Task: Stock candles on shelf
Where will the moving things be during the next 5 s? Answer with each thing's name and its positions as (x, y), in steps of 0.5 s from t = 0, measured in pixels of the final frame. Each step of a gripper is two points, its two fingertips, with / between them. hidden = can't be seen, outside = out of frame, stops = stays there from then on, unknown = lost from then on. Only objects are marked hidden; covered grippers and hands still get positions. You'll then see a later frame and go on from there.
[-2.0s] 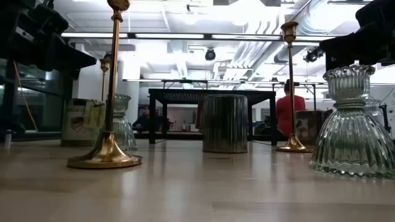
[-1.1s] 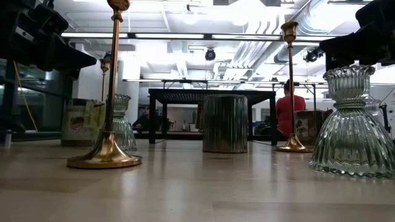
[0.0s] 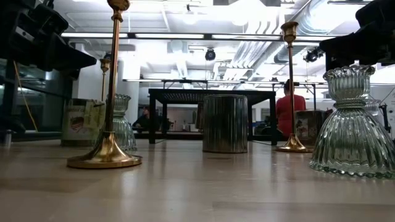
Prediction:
green labeled candle jar: (83, 122) (83, 122) (83, 122) (83, 122) (83, 122) (83, 122) (80, 122) (76, 122) stops
robot's left gripper: (95, 61)/(95, 61) (102, 73)/(100, 72) (104, 79)/(101, 70) (97, 82)/(107, 76) (85, 102)/(97, 98) (85, 102)/(97, 102) (84, 104)/(91, 105) (87, 108)/(89, 107) (86, 110)/(86, 109) stops

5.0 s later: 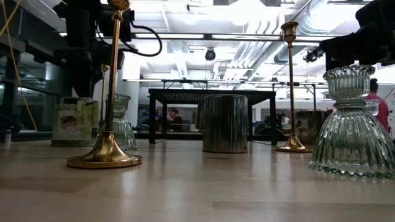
green labeled candle jar: (75, 122) (77, 122) (78, 122) (73, 121) (84, 106) (95, 91) (127, 72) (155, 64) (169, 68) (176, 76) (177, 80)
robot's left gripper: (87, 112)/(86, 111) (84, 116)/(83, 116) (83, 116)/(83, 116) (85, 106)/(85, 106) (87, 105)/(87, 105) (101, 81)/(101, 81) (132, 54)/(132, 54) (157, 51)/(157, 51) (168, 61)/(168, 61) (176, 67)/(176, 67) (173, 72)/(173, 72)

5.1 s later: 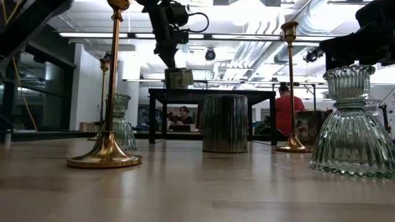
robot's left gripper: (174, 72)/(174, 72) (174, 76)/(174, 76) (176, 77)/(176, 77) (177, 76)/(177, 76) (178, 76)/(179, 76) (175, 70)/(178, 71) (171, 50)/(174, 50) (163, 31)/(164, 27) (174, 40)/(171, 35) (194, 72)/(193, 70) (216, 84)/(217, 83)

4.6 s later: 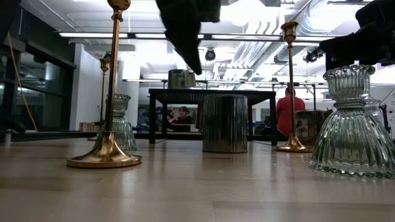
dark ribbed candle jar: (225, 124) (225, 124) (225, 124) (225, 124) (226, 124) (226, 124) (226, 124) (225, 124) (221, 124) (217, 123) (216, 123)
robot's left gripper: (201, 76)/(201, 73) (218, 86)/(220, 84) (224, 96)/(224, 96) (221, 101)/(219, 101) (221, 110)/(220, 109) (218, 114)/(217, 114) (212, 122)/(213, 122) stops

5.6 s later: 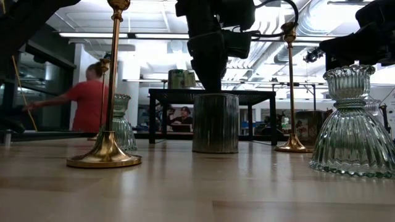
dark ribbed candle jar: (215, 123) (207, 123) (202, 117) (212, 80) (211, 67) (213, 65) (212, 70) (212, 76) (213, 77) (214, 78) (215, 80)
robot's left gripper: (211, 117)/(211, 117) (209, 104)/(209, 104) (206, 95)/(206, 95) (210, 65)/(210, 65) (209, 54)/(209, 54) (209, 51)/(209, 51) (209, 53)/(209, 53) (207, 59)/(207, 59) (206, 68)/(206, 68) (208, 73)/(208, 73) (208, 73)/(209, 73)

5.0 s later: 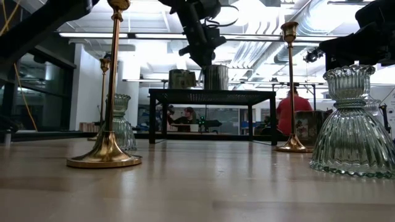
robot's left gripper: (208, 73)/(209, 73) (203, 65)/(208, 65) (226, 47)/(230, 46) (231, 65)/(231, 65) (235, 71)/(235, 71) (230, 71)/(230, 70) (232, 79)/(232, 79) (226, 82)/(227, 82) (224, 81)/(224, 81) (225, 78)/(226, 78) (221, 83)/(222, 83)

